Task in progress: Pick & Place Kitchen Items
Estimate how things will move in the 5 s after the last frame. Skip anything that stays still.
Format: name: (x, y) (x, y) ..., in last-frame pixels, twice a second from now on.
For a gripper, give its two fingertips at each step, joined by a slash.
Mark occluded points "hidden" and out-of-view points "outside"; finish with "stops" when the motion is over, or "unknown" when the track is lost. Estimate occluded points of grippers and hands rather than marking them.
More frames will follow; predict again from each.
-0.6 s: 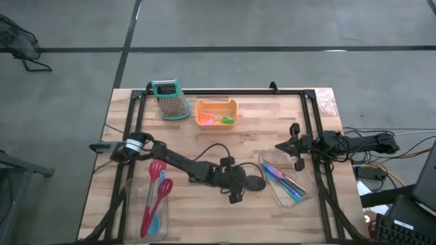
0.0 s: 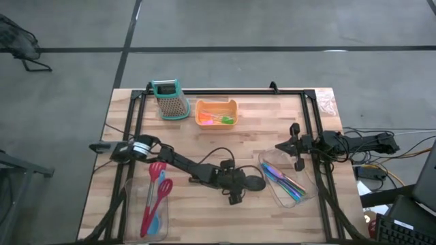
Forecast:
black slotted spoon: (228, 182) (225, 176) (223, 171) (208, 174) (174, 190) (160, 197) stops
robot's left gripper: (243, 177)/(245, 186) (245, 179)/(245, 181) (240, 164)/(241, 167) (219, 159)/(221, 161) (179, 178)/(181, 180) (168, 181)/(171, 182) (165, 183)/(170, 185) (166, 185)/(172, 189) (183, 170)/(187, 174) (218, 159)/(218, 159) (226, 135)/(226, 135)

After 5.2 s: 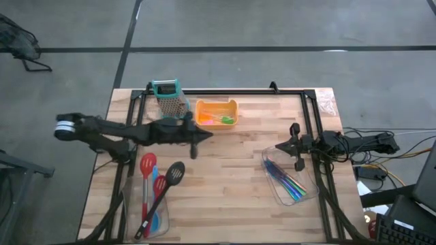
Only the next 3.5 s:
robot's left gripper: (213, 132)/(213, 132) (180, 129)/(180, 129) (172, 134)/(172, 134) (172, 137)/(172, 138) stops

